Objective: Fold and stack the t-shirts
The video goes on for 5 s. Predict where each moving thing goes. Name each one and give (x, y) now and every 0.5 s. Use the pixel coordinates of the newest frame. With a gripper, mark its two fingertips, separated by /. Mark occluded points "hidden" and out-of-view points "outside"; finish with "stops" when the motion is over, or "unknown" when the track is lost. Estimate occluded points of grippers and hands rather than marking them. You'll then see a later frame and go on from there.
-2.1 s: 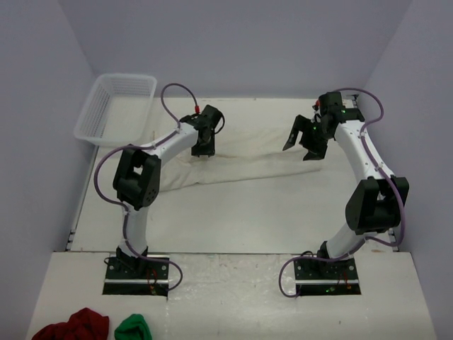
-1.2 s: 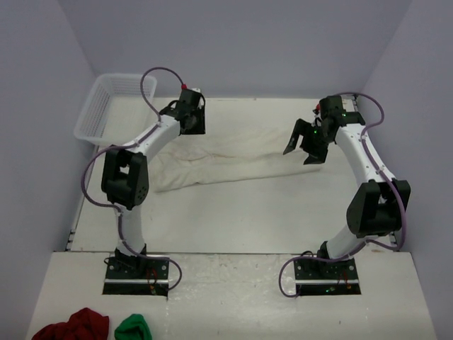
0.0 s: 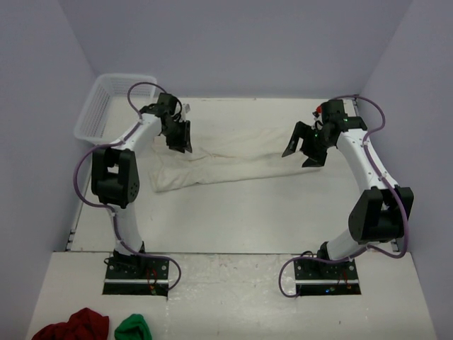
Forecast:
robot's left gripper: (186, 152)/(192, 151) (191, 156)/(196, 156) (192, 149)/(198, 149) (194, 153)/(199, 152) (201, 150)/(201, 150) (205, 144)/(205, 144) (209, 142)/(215, 142) (188, 122)/(199, 123) (172, 152)/(181, 151) (160, 170)/(170, 168) (154, 177)/(164, 174)

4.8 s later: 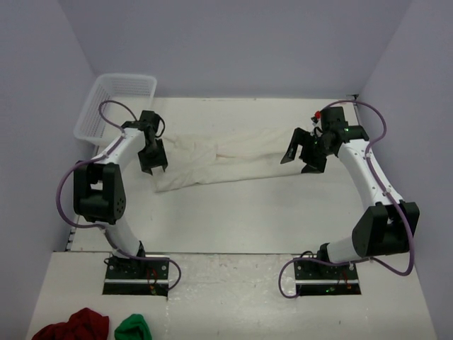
robot's left gripper: (154, 173)/(164, 171) (160, 179)/(164, 177) (158, 171)/(158, 171) (156, 174)/(157, 174) (134, 166)/(149, 160) (164, 146)/(164, 146) (187, 157)/(187, 157) (191, 155)/(191, 155) (193, 149)/(193, 149) stops
robot's right gripper: (282, 162)/(301, 171) (282, 162)/(301, 171) (282, 162)/(301, 171) (282, 164)/(301, 173) (280, 159)/(299, 168) (286, 154)/(287, 154) (282, 153)/(282, 153) (279, 159)/(279, 159) (277, 153)/(277, 153) (270, 171)/(270, 171) (266, 184)/(266, 184)

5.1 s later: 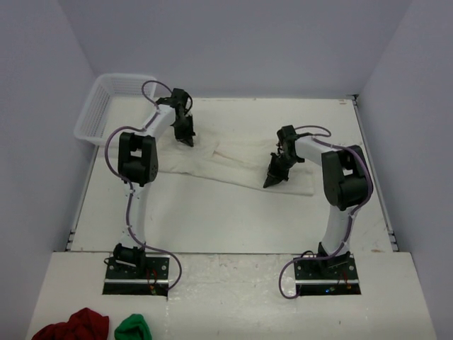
cream t-shirt: (231, 156) (231, 168) (225, 183) (232, 186) (230, 182) (226, 178) stops
robot's left gripper: (193, 146)/(193, 146) (196, 144)/(196, 144) (204, 145)/(204, 145) (222, 145)/(222, 145) (206, 138)/(207, 138) (197, 130)/(203, 129) (205, 124)/(205, 124) (195, 169)/(195, 169) (196, 166)/(196, 166) (189, 158)/(189, 158) (194, 153)/(194, 153)
robot's right gripper: (265, 187)/(265, 187) (246, 204)/(246, 204) (210, 235)/(210, 235) (207, 237)/(207, 237) (216, 166)/(216, 166) (259, 187)/(259, 187) (266, 174)/(266, 174) (280, 178)/(280, 178) (259, 191)/(259, 191) (254, 197)/(254, 197) (253, 207)/(253, 207)

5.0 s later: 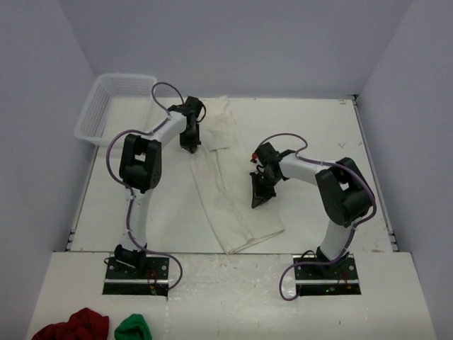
robot's left gripper: (194, 153)/(194, 153) (205, 142)/(205, 142) (196, 148)/(197, 148) (169, 137)/(181, 136) (182, 214)/(192, 212) (185, 233)/(195, 230) (186, 242)/(196, 239) (196, 242)/(204, 238) (198, 246)/(203, 244) (200, 247)/(200, 247) (200, 246)/(200, 246)
robot's right gripper: (253, 207)/(253, 207) (243, 211)/(243, 211) (239, 211)/(239, 211) (240, 183)/(263, 179) (254, 226)/(274, 232) (253, 231)/(266, 239) (253, 230)/(266, 239) (252, 230)/(265, 239) (252, 230)/(265, 238) (252, 230)/(263, 238) (254, 235)/(261, 240)

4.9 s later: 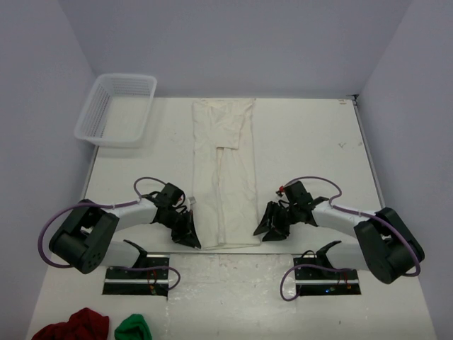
cream t-shirt: (226, 176) (226, 176) (226, 176) (226, 175) (226, 170) (225, 158) (225, 148) stops
robot's left gripper: (200, 246)/(200, 246) (200, 246)/(200, 246) (200, 246)/(200, 246) (198, 245)/(198, 245) (198, 233)/(198, 233) (201, 210)/(201, 210) (201, 169)/(201, 169) (199, 163)/(199, 163) (200, 157)/(200, 157) (189, 150)/(203, 148) (209, 135)/(209, 135)
robot's right gripper: (254, 234)/(262, 239) (255, 238)/(259, 241) (257, 240)/(257, 240) (261, 239)/(261, 239) (262, 232)/(262, 232) (255, 201)/(255, 201) (255, 158)/(255, 158) (255, 151)/(255, 151) (252, 153)/(253, 153) (242, 136)/(260, 143) (255, 149)/(255, 149)

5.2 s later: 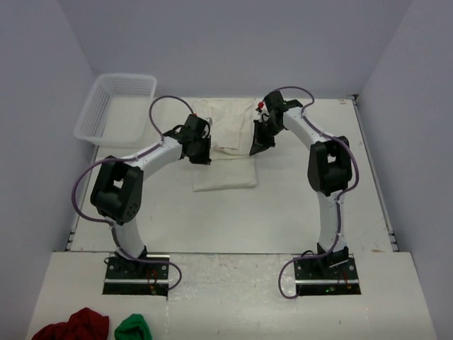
cream t-shirt: (224, 145) (224, 145) (224, 157) (223, 171) (227, 188) stops
robot's left gripper: (210, 163)/(210, 163) (213, 170)/(213, 170) (212, 176)/(212, 176) (202, 206)/(202, 206) (189, 227)/(189, 227) (194, 205)/(194, 205) (207, 216)/(207, 216) (210, 221)/(210, 221) stops
robot's right gripper: (250, 155)/(250, 155) (244, 162)/(244, 162) (239, 178)/(239, 178) (244, 202)/(244, 202) (246, 230)/(246, 230) (240, 208)/(240, 208) (241, 215)/(241, 215) (236, 205)/(236, 205) (234, 189)/(234, 189) (246, 185)/(246, 185) (260, 206)/(260, 206)

